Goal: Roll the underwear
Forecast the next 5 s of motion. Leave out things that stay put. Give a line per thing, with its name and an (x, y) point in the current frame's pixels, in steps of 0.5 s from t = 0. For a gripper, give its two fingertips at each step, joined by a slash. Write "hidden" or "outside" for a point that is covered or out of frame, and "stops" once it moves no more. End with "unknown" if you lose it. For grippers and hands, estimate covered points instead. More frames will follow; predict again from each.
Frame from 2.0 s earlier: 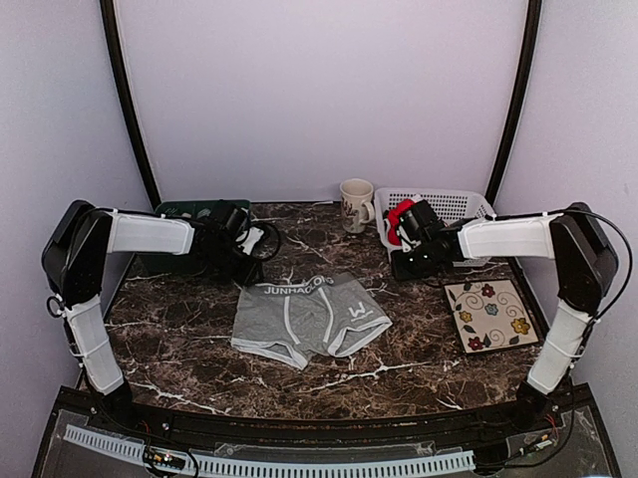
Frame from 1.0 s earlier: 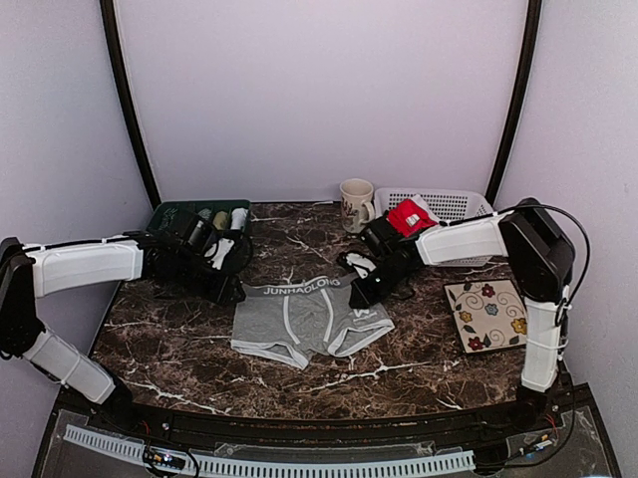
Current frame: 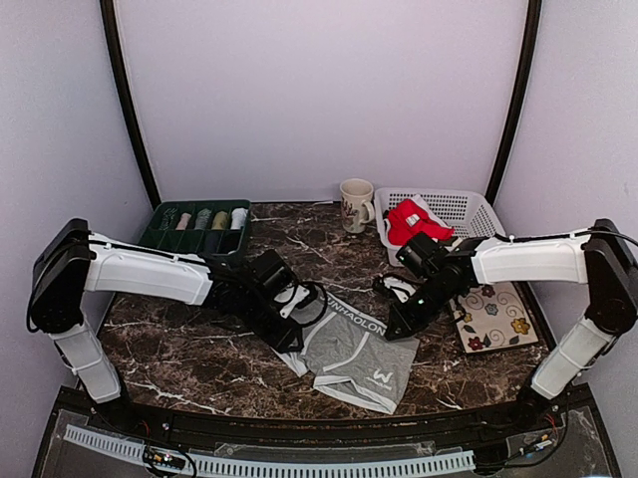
gray boxer briefs: (339, 346) (326, 337) (313, 329) (317, 349) (318, 355) (318, 355) (318, 355) (318, 355) (318, 350) (320, 331) (319, 338)
robot's left gripper: (290, 340)/(301, 347) (267, 317)/(276, 322) (273, 279)/(285, 286) (259, 291)/(272, 297) (279, 283)/(289, 290) (288, 267)/(296, 272) (289, 277)/(297, 282) (290, 284)/(297, 289) (292, 280)/(294, 281) (295, 258)/(296, 259) (289, 309)/(289, 310)
robot's right gripper: (387, 337)/(391, 336) (382, 339)/(385, 338) (329, 345)/(331, 343) (329, 402)/(331, 400) (337, 308)/(347, 302) (346, 295)/(358, 286) (351, 289)/(362, 281) (351, 290)/(357, 285) (354, 289)/(355, 289) (359, 261)/(360, 261) (354, 301)/(355, 300)

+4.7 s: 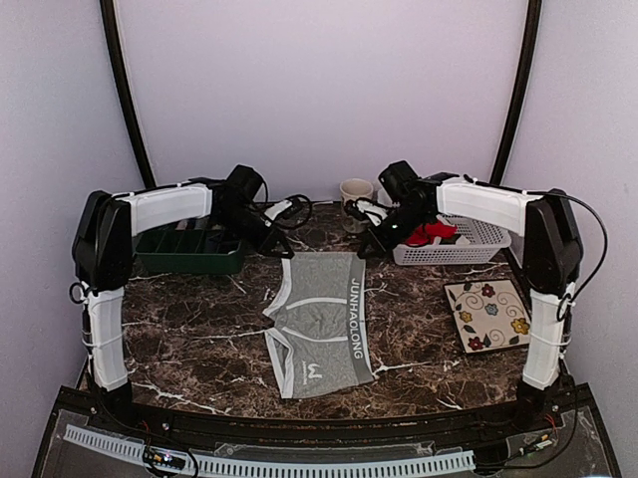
gray boxer briefs: (320, 325) (319, 345) (311, 330) (311, 331) (313, 337) stops
robot's left gripper: (292, 256)/(293, 257) (283, 336)/(284, 337) (285, 315)/(286, 315) (277, 302)/(277, 303) (278, 347)/(279, 348) (278, 344)/(279, 345) (276, 357)/(279, 366) (277, 348)/(282, 357) (279, 368)/(282, 373) (276, 366)/(278, 372) (305, 350)/(309, 356)
robot's right gripper: (359, 256)/(360, 256) (358, 332)/(358, 332) (348, 326)/(348, 326) (353, 310)/(353, 310) (357, 340)/(358, 340) (353, 347)/(354, 346) (348, 360)/(353, 354) (344, 355)/(349, 352) (349, 376)/(352, 374) (346, 369)/(350, 366) (343, 362)/(345, 361)

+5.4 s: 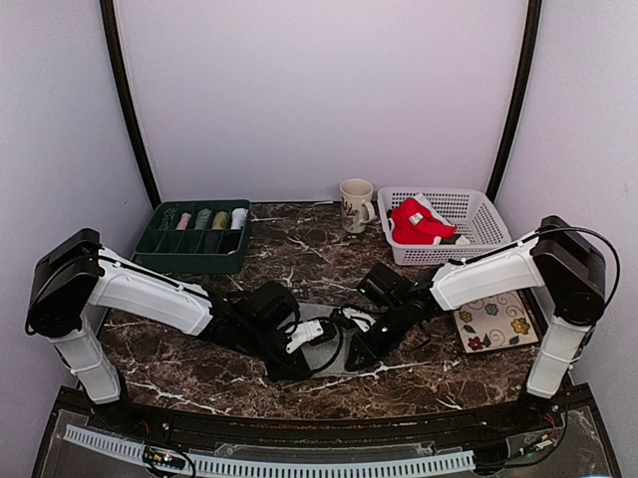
gray boxer briefs: (312, 340) (312, 341) (312, 343) (311, 354) stops
robot's left gripper: (307, 370)/(309, 376) (293, 365)/(298, 377) (288, 352)/(296, 359) (275, 374)/(286, 385) (258, 271)/(291, 289) (289, 312)/(309, 305) (286, 330)/(301, 315) (273, 318)/(288, 311) (275, 324)/(291, 321) (269, 310)/(283, 316) (262, 318)/(270, 347)
robot's right gripper: (348, 369)/(350, 368) (352, 365)/(357, 362) (337, 360)/(343, 358) (345, 374)/(354, 368) (336, 257)/(366, 254) (313, 296)/(330, 312) (319, 311)/(331, 331) (323, 308)/(338, 325) (312, 333)/(329, 339) (318, 333)/(331, 331) (345, 377)/(347, 360)

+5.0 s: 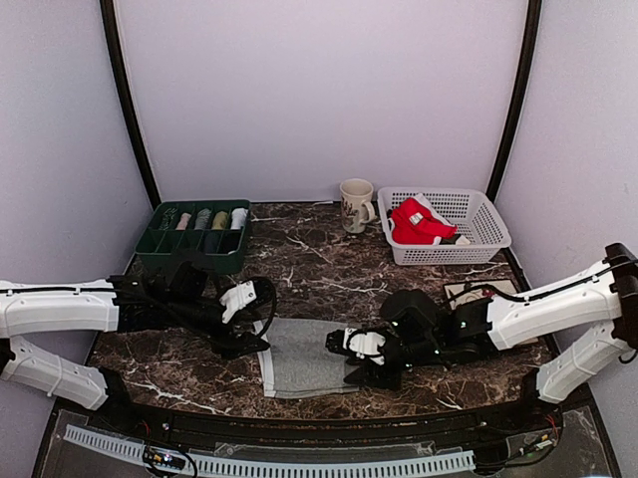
gray boxer briefs: (310, 358) (308, 357) (306, 354) (307, 355) (307, 356) (308, 358) (309, 354) (310, 347) (308, 340) (306, 337) (305, 335)
robot's left gripper: (261, 318)/(268, 347) (256, 320)/(263, 348) (251, 332)/(254, 359) (259, 367)/(256, 385) (269, 381)/(265, 396) (273, 393)/(273, 394) (268, 391)/(267, 392) (274, 350)/(274, 351) (276, 324)/(276, 325) (275, 322)/(275, 323) (264, 296)/(270, 310)
robot's right gripper: (346, 380)/(347, 364) (350, 400)/(350, 386) (341, 389)/(341, 387) (347, 385)/(347, 384) (349, 385)/(349, 384) (350, 385)/(350, 384) (351, 378)/(351, 378) (356, 348)/(356, 348) (350, 321)/(350, 321) (351, 323)/(351, 323) (350, 308)/(358, 296)

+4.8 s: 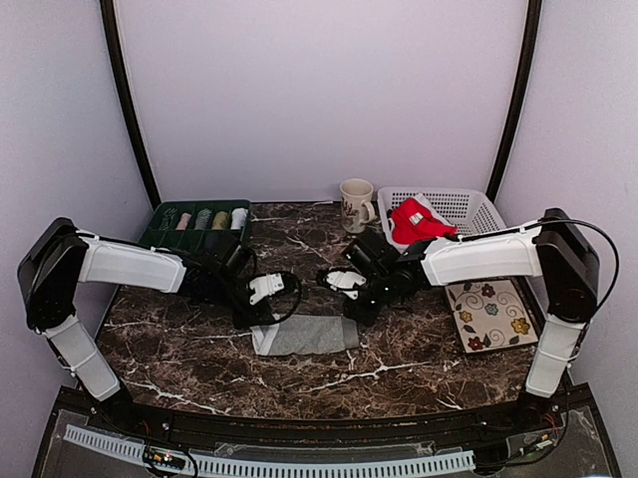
gray boxer briefs: (305, 335) (305, 335) (305, 335) (305, 335) (306, 330) (305, 326) (307, 322) (313, 321) (318, 320) stops
robot's left gripper: (270, 310)/(273, 321) (266, 290)/(273, 303) (277, 309)/(282, 319) (277, 321)/(281, 328) (282, 307)/(282, 308) (280, 307)/(280, 308) (283, 299)/(284, 300) (286, 302)/(287, 302) (278, 293)/(285, 300) (265, 272)/(278, 277) (305, 313)/(313, 308)
robot's right gripper: (347, 314)/(351, 307) (347, 299)/(356, 290) (334, 319)/(341, 314) (340, 327)/(347, 322) (345, 326)/(352, 321) (347, 322)/(353, 318) (330, 303)/(335, 300) (338, 320)/(341, 318) (342, 319)/(346, 317) (330, 301)/(341, 297) (323, 324)/(331, 325)

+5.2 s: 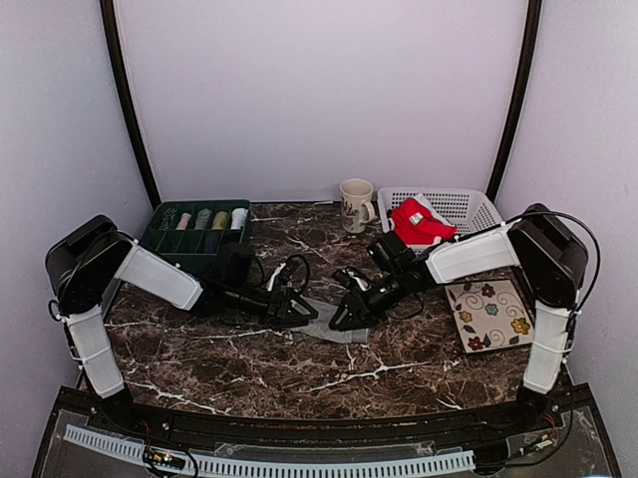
gray boxer briefs: (320, 320) (320, 320) (320, 320) (318, 325) (309, 352) (307, 358) (310, 358) (318, 351) stops
robot's left gripper: (306, 321)/(315, 315) (285, 314)/(296, 307) (261, 291)/(277, 290) (245, 295)/(263, 297) (241, 306)/(257, 310) (250, 326)/(260, 348) (254, 323)/(261, 347) (274, 355)/(276, 382) (309, 374)/(307, 401) (318, 381)/(317, 398) (315, 387)/(315, 390)
robot's right gripper: (331, 326)/(339, 328) (337, 332)/(344, 334) (336, 275)/(343, 275) (359, 311)/(362, 309) (332, 383)/(335, 380) (322, 367)/(328, 363) (311, 383)/(316, 380) (326, 369)/(331, 365) (325, 383)/(328, 381) (326, 383)/(328, 382) (330, 379)/(335, 374)

